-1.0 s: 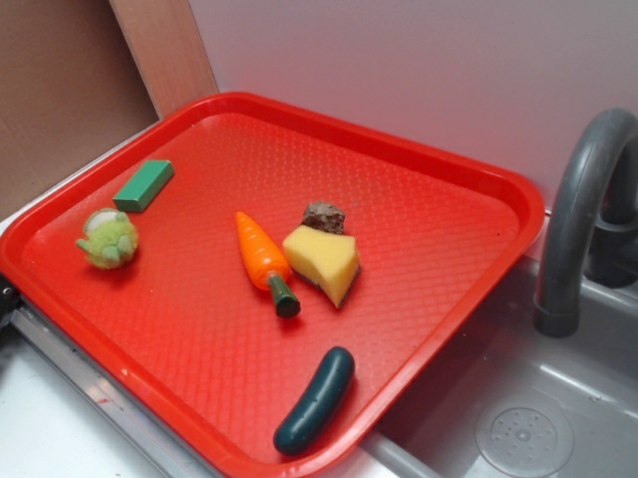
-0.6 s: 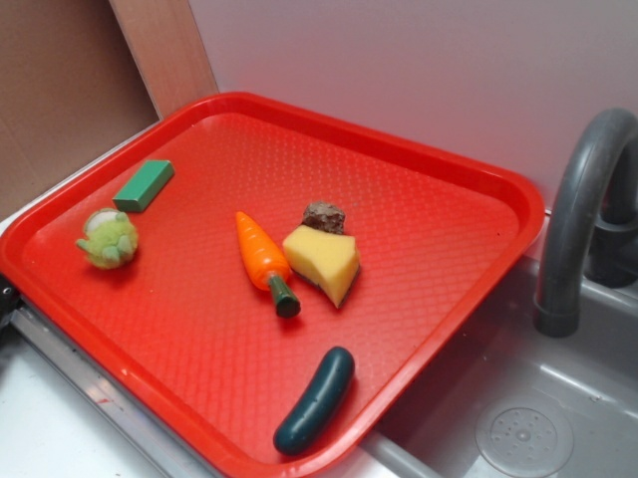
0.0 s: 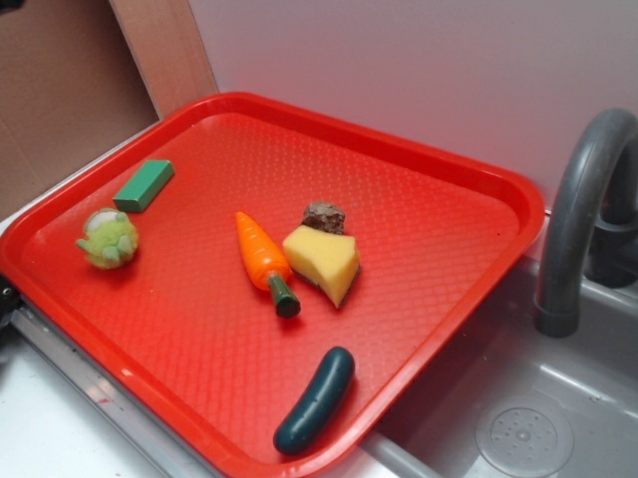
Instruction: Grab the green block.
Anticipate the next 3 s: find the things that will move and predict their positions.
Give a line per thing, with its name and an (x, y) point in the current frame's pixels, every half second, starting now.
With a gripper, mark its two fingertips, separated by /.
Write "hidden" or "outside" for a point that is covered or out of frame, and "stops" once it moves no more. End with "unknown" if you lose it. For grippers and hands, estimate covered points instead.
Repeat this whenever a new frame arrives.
green block: (144, 185) (144, 185) (144, 185) (144, 185) (128, 195) (103, 124) (95, 44)
green plush toy: (109, 239) (109, 239) (109, 239) (109, 239) (104, 245) (99, 251) (99, 250)
robot's right gripper: outside (9, 89)/(68, 76) (87, 156)/(139, 151) (117, 193)/(161, 188) (117, 193)/(152, 193) (85, 117)/(127, 113) outside

